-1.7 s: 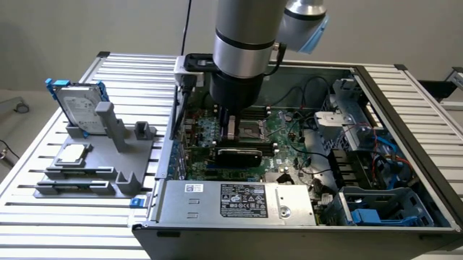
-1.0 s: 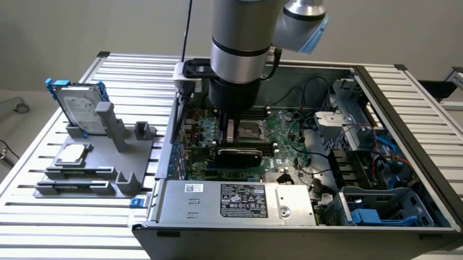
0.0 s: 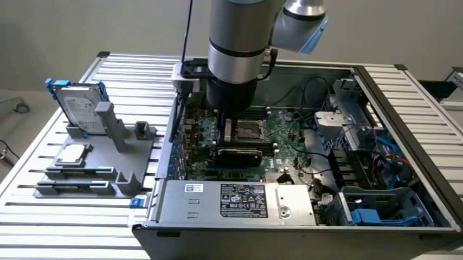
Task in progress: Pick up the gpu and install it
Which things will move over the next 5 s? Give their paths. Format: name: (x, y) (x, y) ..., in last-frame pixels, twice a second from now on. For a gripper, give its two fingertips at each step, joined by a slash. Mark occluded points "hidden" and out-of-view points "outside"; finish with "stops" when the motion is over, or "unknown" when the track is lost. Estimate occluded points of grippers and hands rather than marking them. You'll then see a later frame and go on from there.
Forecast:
gripper: (223, 143)/(223, 143) (223, 143)/(223, 144) (223, 144)/(223, 145) (223, 145)/(223, 145) (223, 146)/(223, 146) (223, 146)/(223, 146) (222, 141)/(222, 142) (214, 142)/(214, 142) (208, 141)/(208, 142) (205, 141)/(205, 142) (202, 142)/(202, 142)

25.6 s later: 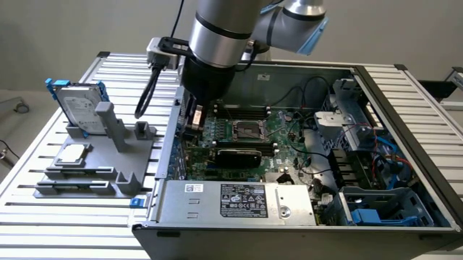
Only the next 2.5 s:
gripper: (188, 137)/(188, 138) (192, 135)/(192, 136) (198, 136)/(198, 136) (208, 136)/(208, 136) (219, 137)/(219, 137) (228, 137)/(228, 137)

